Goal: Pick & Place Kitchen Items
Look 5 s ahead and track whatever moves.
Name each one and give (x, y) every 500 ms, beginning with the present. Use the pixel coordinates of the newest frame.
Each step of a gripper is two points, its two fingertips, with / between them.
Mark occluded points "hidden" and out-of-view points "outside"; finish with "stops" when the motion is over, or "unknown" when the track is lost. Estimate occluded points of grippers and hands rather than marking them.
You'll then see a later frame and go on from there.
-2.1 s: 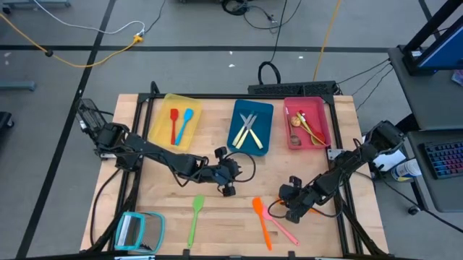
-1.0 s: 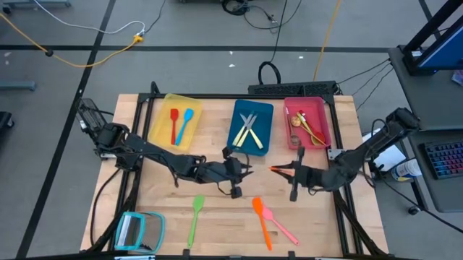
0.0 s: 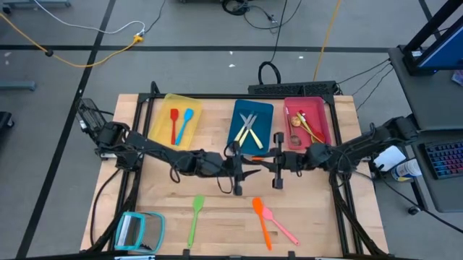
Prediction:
orange silicone spatula: (267, 160) (267, 158) (267, 157) (266, 157) (261, 159) (244, 153) (226, 146) (214, 139) (205, 132) (196, 125) (193, 122)
robot's left gripper: (261, 164)/(261, 169) (259, 159)/(260, 164) (263, 154)/(263, 159) (263, 156)/(263, 157) (253, 160)/(254, 161) (248, 164)/(248, 165) (232, 154)/(232, 154) (208, 132)/(209, 133) (189, 117)/(190, 117) (194, 121)/(194, 121) (193, 121)/(195, 122)
robot's right gripper: (253, 159)/(253, 157) (254, 156)/(254, 155) (256, 156)/(256, 155) (256, 156)/(256, 154) (253, 168)/(253, 161) (257, 170)/(257, 163) (259, 171)/(259, 164) (259, 171)/(260, 164) stops

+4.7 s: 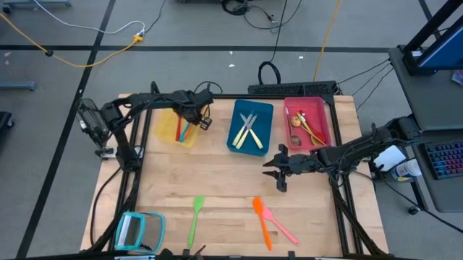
robot's left gripper: (195, 121)/(196, 121) (193, 121)/(194, 122) (192, 121)/(196, 123) (193, 119)/(199, 123) (200, 119)/(206, 123) (210, 142)/(214, 148) (219, 156)/(222, 163) (224, 156)/(227, 163) stops
robot's right gripper: (262, 172)/(263, 166) (262, 172)/(262, 166) (263, 173)/(263, 167) (262, 174)/(262, 167) (262, 176)/(262, 166) (262, 176)/(262, 166) (264, 180)/(264, 172) (262, 196)/(262, 187) (258, 202)/(262, 195) (253, 205)/(257, 198) (254, 209)/(257, 203)

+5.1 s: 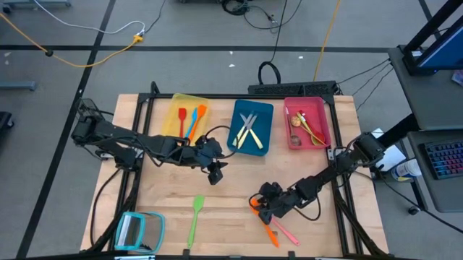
robot's left gripper: (225, 156)/(228, 163) (225, 156)/(228, 163) (228, 161)/(231, 168) (243, 201)/(242, 209) (221, 196)/(224, 204) (201, 198)/(206, 203) (196, 199)/(202, 203) (193, 198)/(199, 202) (189, 198)/(196, 201) (187, 202)/(194, 203) (194, 200)/(199, 202)
robot's right gripper: (254, 209)/(257, 204) (256, 207)/(256, 207) (253, 209)/(253, 209) (261, 221)/(260, 217) (261, 217)/(259, 210) (261, 216)/(259, 209) (259, 212)/(257, 205) stops

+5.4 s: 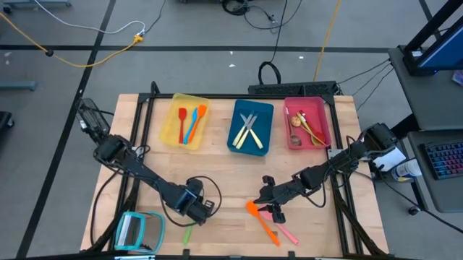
green silicone spatula: (192, 219) hidden hidden hidden hidden (193, 121) (194, 125) stops
robot's left gripper: (197, 201)/(199, 201) (201, 198)/(201, 198) (210, 182)/(210, 183) (208, 140)/(208, 140) (199, 102)/(200, 103) (198, 102)/(199, 102) (198, 109)/(200, 111) (198, 107)/(204, 111) (200, 108)/(205, 112) (203, 109)/(208, 113) (214, 128)/(219, 134)

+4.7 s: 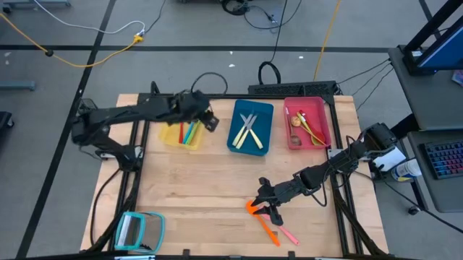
robot's left gripper: (207, 109)/(213, 113) (217, 147)/(221, 154) (222, 175)/(226, 182) (226, 184)/(230, 192) (227, 182)/(231, 190) (236, 164)/(239, 172) (238, 160)/(240, 168) (237, 164)/(240, 172) (237, 170)/(239, 178) (236, 175)/(239, 183) (235, 181)/(237, 189)
robot's right gripper: (253, 214)/(251, 207) (252, 214)/(251, 207) (248, 215)/(246, 208) (247, 214)/(245, 207) (260, 219)/(259, 210) (268, 214)/(271, 206) (267, 212)/(270, 204) (264, 217)/(265, 206) (268, 213)/(270, 202) stops

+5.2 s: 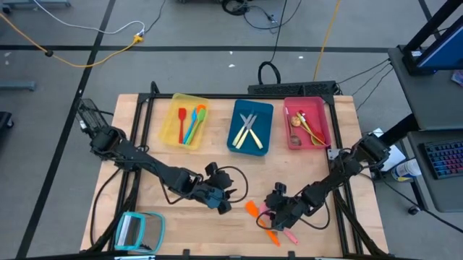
pink silicone spatula: (278, 223) (278, 223) (278, 225) (278, 225) (277, 227) (277, 228) (277, 228) (276, 225) (274, 208) (272, 195) (271, 196)
robot's left gripper: (235, 182)/(237, 190) (235, 182)/(237, 190) (235, 181)/(237, 189) (236, 177)/(238, 186) (236, 173)/(239, 180) (236, 173)/(239, 180) (236, 173)/(239, 181) (236, 174)/(239, 181) (242, 185)/(245, 193) (256, 187)/(258, 196) (259, 188)/(261, 197)
robot's right gripper: (264, 214)/(266, 203) (267, 212)/(269, 203) (270, 217)/(271, 211) (270, 217)/(273, 209) (266, 222)/(269, 213) (268, 219)/(270, 210) (265, 220)/(266, 219) (263, 221)/(263, 221) (260, 199)/(260, 199) (263, 191)/(263, 191) (261, 192)/(261, 192)

